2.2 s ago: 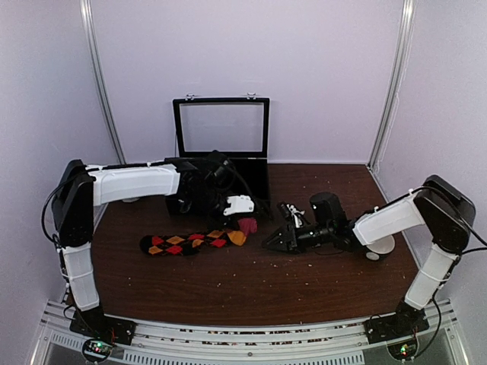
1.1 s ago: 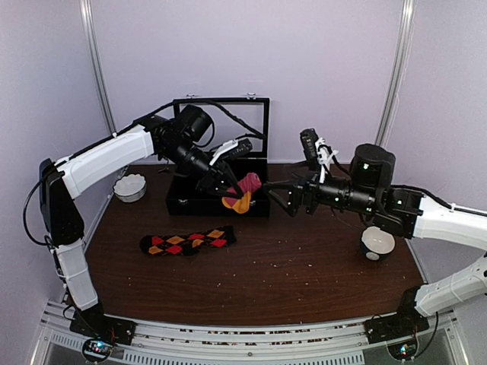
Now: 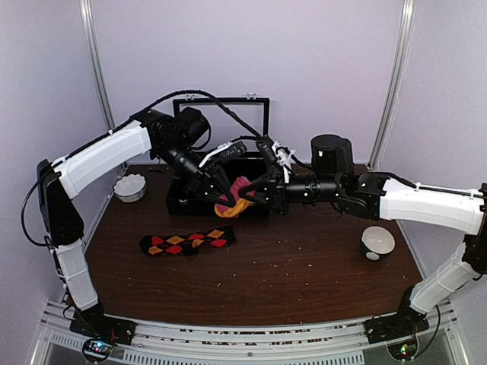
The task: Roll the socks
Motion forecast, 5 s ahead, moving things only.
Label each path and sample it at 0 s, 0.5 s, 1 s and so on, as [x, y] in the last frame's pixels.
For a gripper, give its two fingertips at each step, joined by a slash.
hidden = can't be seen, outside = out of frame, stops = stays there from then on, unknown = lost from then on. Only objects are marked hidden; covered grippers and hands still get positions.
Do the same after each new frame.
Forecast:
rolled pink and orange sock: [234, 198] [238, 194] [238, 194] [237, 192] [238, 191] [236, 178] [233, 160] [212, 158] [186, 161] [180, 159] [187, 159]
left gripper: [231, 207]/[236, 202] [230, 204]/[235, 198] [234, 208]/[238, 202] [236, 205]/[241, 200] [236, 204]/[240, 200] [230, 191]/[235, 186] [224, 171]/[228, 165] [204, 166]/[209, 161] [181, 166]/[186, 162] [175, 164]/[180, 160] [182, 165]/[188, 160]
right gripper: [239, 191]/[242, 196] [241, 187]/[245, 194] [239, 188]/[242, 194] [237, 186]/[241, 192] [237, 185]/[240, 191] [239, 173]/[241, 178] [242, 156]/[241, 160] [245, 164]/[250, 176] [247, 181]/[262, 203] [246, 195]/[267, 221] [247, 205]/[268, 230]

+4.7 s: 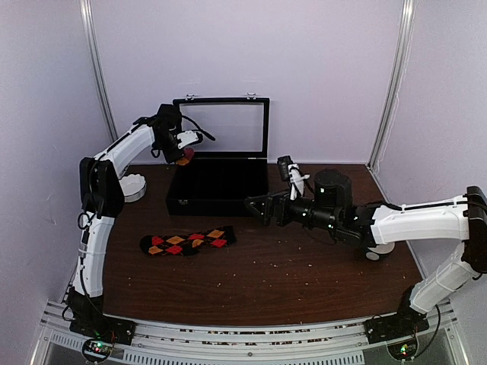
rolled pink and orange sock: [184, 157] [189, 161] [189, 163] [189, 166] hidden hidden [192, 167] hidden hidden hidden [191, 168]
left gripper: [179, 163]/[185, 157] [185, 167]/[190, 162] [185, 169]/[190, 164] [186, 173]/[192, 168] [187, 179]/[194, 176] [186, 178]/[195, 177] [187, 168]/[195, 166] [189, 171]/[197, 168] [189, 175]/[197, 172] [188, 177]/[195, 173] [177, 193]/[185, 187]
right gripper: [244, 201]/[266, 225] [249, 209]/[269, 235] [253, 211]/[274, 235] [258, 211]/[278, 236] [260, 211]/[280, 236] [263, 210]/[283, 236] [264, 210]/[284, 235] [264, 210]/[285, 235] [263, 209]/[284, 234] [263, 209]/[284, 234] [254, 215]/[272, 237]

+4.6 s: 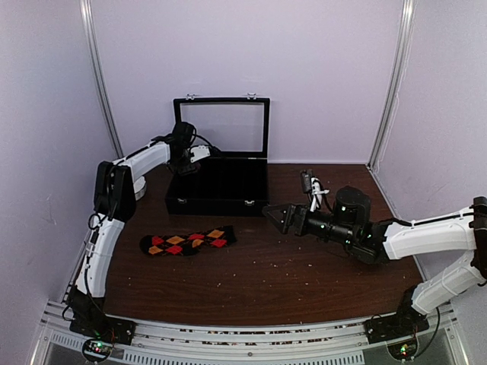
black argyle sock: [188, 242] [188, 242] [188, 242] [188, 242] [188, 242] [188, 241] [192, 241] [191, 245] [189, 250] [208, 265] [218, 270]
left gripper: [187, 174]/[195, 170] [173, 200]/[181, 194] [158, 225]/[167, 218] [144, 250]/[152, 242] [145, 252]/[152, 245] [148, 242]/[155, 236] [154, 240]/[163, 235] [152, 244]/[160, 240] [150, 247]/[158, 245] [172, 210]/[183, 207] [190, 215]/[202, 214]
right gripper: [263, 209]/[284, 234] [251, 217]/[268, 238] [240, 226]/[253, 243] [229, 234]/[237, 247] [224, 237]/[234, 250] [228, 247]/[239, 258] [238, 258]/[251, 270] [231, 250]/[241, 263] [224, 243]/[232, 256] [237, 283]/[246, 296] [254, 287]/[266, 299]

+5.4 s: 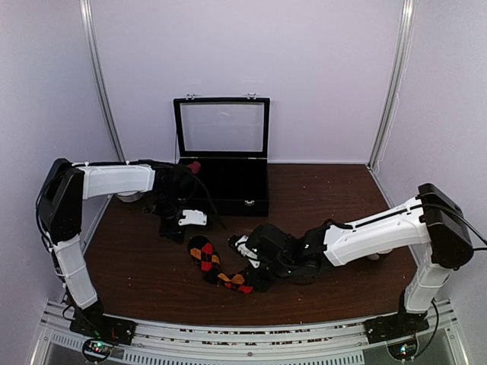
black argyle sock: [218, 270] [218, 270] [226, 270] [235, 270] [237, 270] [237, 270] [236, 272] [234, 275] [234, 275] [234, 275] [239, 272]
left gripper: [171, 240]/[183, 243] [184, 240]/[196, 238] [195, 241]/[205, 240] [205, 243]/[214, 241] [195, 235]/[210, 234] [198, 235]/[212, 234] [214, 234]/[227, 233] [234, 227]/[248, 227] [204, 216]/[222, 218] [219, 246]/[228, 237] [235, 243]/[245, 239]
right gripper: [250, 282]/[259, 292] [251, 284]/[263, 294] [259, 292]/[270, 305] [266, 299]/[277, 315] [275, 296]/[289, 310] [277, 297]/[291, 311] [266, 304]/[282, 320] [250, 314]/[269, 331] [252, 298]/[275, 312] [256, 309]/[278, 321] [253, 312]/[273, 323]

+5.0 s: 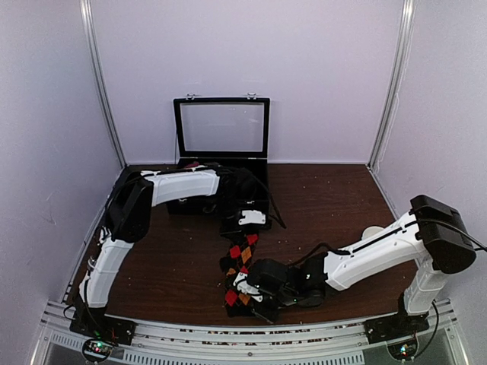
black argyle sock: [240, 271] [243, 260] [244, 257] [244, 257] [244, 257] [244, 257] [244, 257] [244, 256] [244, 254] stops
left gripper: [237, 243]/[246, 239] [246, 231]/[256, 227] [226, 207]/[244, 206] [172, 202]/[193, 195] [166, 264]/[190, 265] [173, 271]/[196, 273] [174, 271]/[196, 274] [181, 276]/[204, 282] [198, 280]/[216, 285] [214, 283]/[225, 283] [216, 282]/[227, 282]
right gripper: [253, 312]/[272, 323] [246, 300]/[261, 313] [249, 286]/[265, 298] [249, 275]/[267, 291] [246, 310]/[272, 319] [246, 310]/[269, 317] [247, 304]/[267, 311] [243, 293]/[261, 302] [240, 285]/[255, 291] [239, 284]/[249, 287] [239, 281]/[247, 285]

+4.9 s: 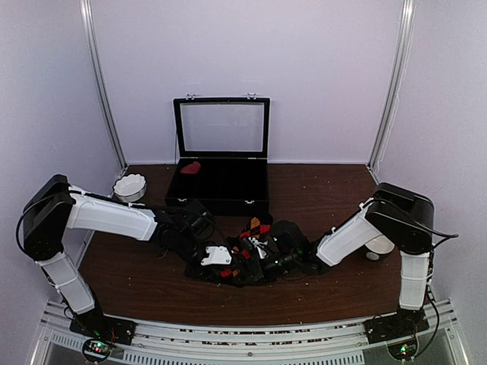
left gripper: [216, 282]/[227, 282] [218, 280]/[230, 281] [218, 275]/[229, 276] [221, 271]/[229, 267] [222, 272]/[229, 268] [223, 272]/[230, 267] [224, 271]/[231, 266] [223, 269]/[230, 264] [224, 274]/[230, 269] [197, 258]/[207, 262] [185, 278]/[202, 284]
right gripper: [239, 281]/[247, 285] [240, 281]/[247, 285] [240, 280]/[248, 284] [247, 279]/[253, 285] [261, 280]/[281, 299] [252, 303]/[271, 315] [248, 299]/[263, 305] [248, 297]/[264, 303] [247, 289]/[263, 297] [244, 279]/[255, 289] [228, 277]/[235, 282]

